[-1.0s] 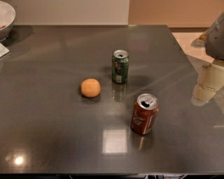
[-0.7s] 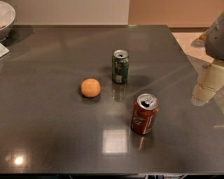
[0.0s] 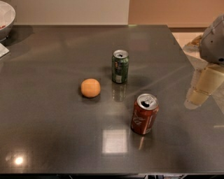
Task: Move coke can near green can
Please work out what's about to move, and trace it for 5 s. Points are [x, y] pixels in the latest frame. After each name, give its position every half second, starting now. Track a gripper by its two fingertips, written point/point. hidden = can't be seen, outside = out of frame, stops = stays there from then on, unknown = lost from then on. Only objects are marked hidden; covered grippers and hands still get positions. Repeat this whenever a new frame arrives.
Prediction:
red coke can: [145, 114] [145, 114] [145, 114] [145, 114] [145, 114] [144, 114] [144, 110] [143, 103] [142, 92] [140, 85] [138, 79]
robot gripper: [184, 48]/[190, 107] [168, 57]/[177, 115] [157, 65]/[168, 124] [149, 73]/[161, 133] [142, 78]/[156, 140] [139, 91]/[146, 127] [137, 91]/[141, 118] [136, 84]/[139, 108] [135, 76]/[138, 95] [135, 69]/[135, 87] [135, 64]/[133, 80]

